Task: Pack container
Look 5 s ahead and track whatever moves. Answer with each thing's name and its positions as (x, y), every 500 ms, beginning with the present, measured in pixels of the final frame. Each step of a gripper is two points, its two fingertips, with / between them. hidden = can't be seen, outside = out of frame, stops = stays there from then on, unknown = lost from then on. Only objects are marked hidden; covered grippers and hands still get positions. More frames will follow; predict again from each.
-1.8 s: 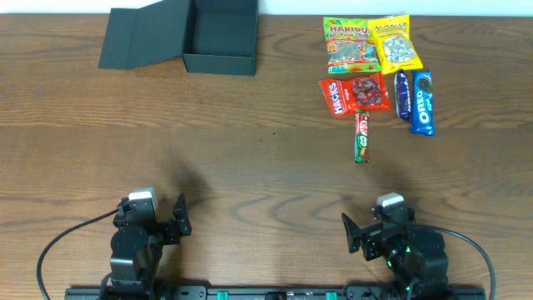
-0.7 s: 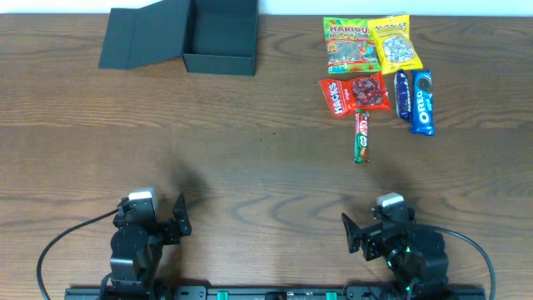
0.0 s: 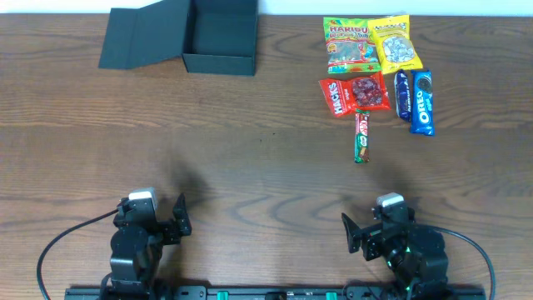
black box with open lid: (183, 35) (183, 35) (183, 35) (183, 35) (183, 35) (185, 47) (186, 64) (187, 74) (187, 74) (193, 73) (221, 79)
left gripper: (182, 195)/(150, 198) (192, 156)/(160, 158) (202, 118)/(169, 117) (212, 79)/(179, 77) (237, 43)/(208, 43) (240, 65)/(217, 62) (245, 74)/(223, 70) (259, 71)/(235, 66) (266, 91)/(247, 86) (266, 105)/(253, 98) (276, 126)/(267, 118)

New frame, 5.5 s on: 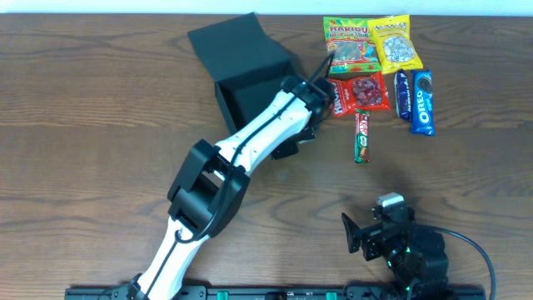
black box with open lid: (253, 85) (258, 88) (258, 88) (260, 88) (264, 89) (267, 90) stops
left gripper: (288, 150)/(283, 140) (287, 135)/(278, 121) (266, 108)/(249, 98) (243, 111)/(222, 115) (242, 112)/(223, 114) (242, 113)/(225, 113) (253, 113)/(225, 113) (253, 99)/(221, 97) (251, 93)/(219, 89) stops
right gripper: (343, 214)/(373, 211) (343, 214)/(373, 211) (343, 214)/(373, 211) (343, 214)/(373, 211) (343, 214)/(373, 211) (343, 214)/(373, 211) (343, 214)/(373, 211) (343, 214)/(373, 211) (336, 209)/(365, 204) (348, 177)/(374, 173) (354, 137)/(381, 135)

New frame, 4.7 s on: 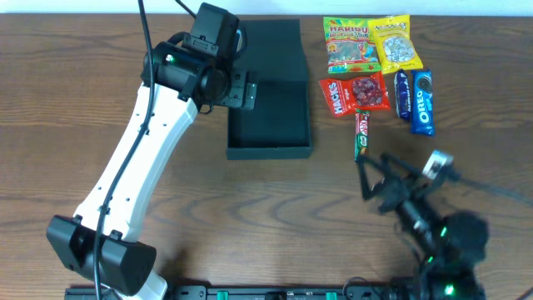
green Haribo bag: (351, 45) (351, 45) (351, 45) (351, 45) (349, 45) (347, 47) (347, 45) (353, 39) (383, 29) (350, 73) (276, 114)
left gripper: (254, 92)/(222, 88) (255, 91)/(223, 85) (256, 89)/(224, 83) (257, 88)/(225, 81) (258, 88)/(225, 81) (258, 88)/(225, 82) (258, 88)/(225, 82) (226, 79)/(192, 74) (208, 81)/(173, 76) (207, 87)/(171, 83) (201, 92)/(164, 88)
right gripper: (360, 158)/(385, 155) (350, 123)/(379, 121) (341, 88)/(374, 88) (331, 52)/(368, 54) (333, 51)/(365, 53) (331, 51)/(363, 52) (335, 52)/(357, 53) (341, 42)/(360, 43) (376, 33)/(393, 35) (343, 81)/(360, 80) (265, 124)/(282, 116)

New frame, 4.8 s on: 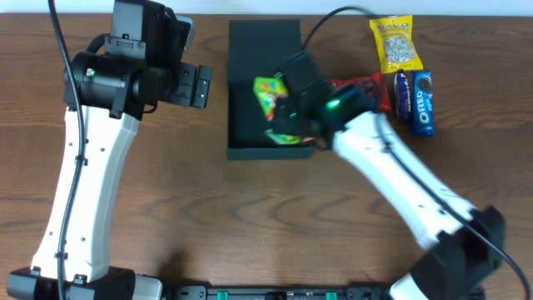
green Haribo bag: (282, 111) (266, 118) (261, 120) stops
blue Oreo pack: (422, 103) (422, 103) (422, 103) hidden (422, 103) (422, 103) (423, 103) (425, 103) (426, 103) (434, 99) (359, 79)
left gripper: (207, 88)/(172, 83) (191, 99)/(153, 96) (189, 102)/(150, 99) (197, 96)/(160, 93) (212, 85)/(178, 81) (220, 79)/(186, 75) (221, 78)/(187, 74) (221, 78)/(187, 74) (221, 78)/(187, 74) (219, 78)/(186, 74) (207, 89)/(171, 86)
right gripper: (275, 118)/(291, 112) (250, 132)/(268, 123) (239, 133)/(266, 123) (301, 98)/(333, 93) (387, 78)/(419, 80) (409, 86)/(441, 90) (407, 94)/(436, 98) (412, 98)/(435, 102) (414, 100)/(434, 103) (421, 92)/(441, 95) (349, 83)/(370, 80)

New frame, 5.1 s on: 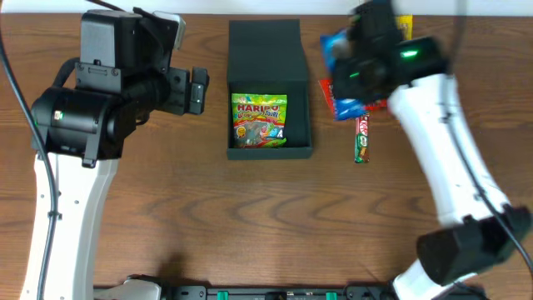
blue Oreo pack: (344, 75) (289, 109) (292, 115) stops
yellow candy bag: (396, 44) (396, 44) (396, 44) (396, 44) (396, 44) (395, 44) (393, 45) (393, 44) (386, 46) (378, 49) (375, 51)
right gripper: (335, 81)/(356, 77) (278, 110)/(298, 107) (278, 112)/(300, 108) (310, 85)/(338, 89) (353, 57)/(381, 68) (376, 39)/(407, 46) (370, 46)/(401, 49) (372, 47)/(396, 50) (385, 17)/(408, 20) (376, 6)/(404, 10) (358, 26)/(391, 32)

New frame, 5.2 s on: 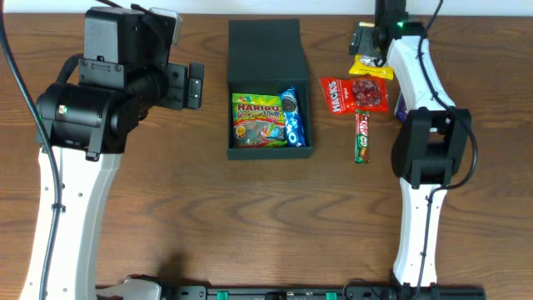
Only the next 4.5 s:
yellow candy bag: (375, 51) (374, 50) (376, 43) (389, 20) (395, 15) (298, 69) (258, 97) (257, 107) (255, 117) (255, 119)
left gripper: (201, 87)/(166, 84) (201, 86)/(166, 83) (200, 84)/(165, 81) (198, 82)/(163, 80) (196, 83)/(161, 81) (184, 97)/(147, 96) (179, 104)/(142, 103) stops
right gripper: (352, 39)/(386, 45) (354, 50)/(382, 54) (359, 50)/(380, 52) (374, 26)/(393, 29) (380, 18)/(399, 21) (287, 77)/(306, 74) (248, 102)/(268, 98) (245, 106)/(267, 102) (242, 110)/(267, 105) (240, 121)/(266, 116)

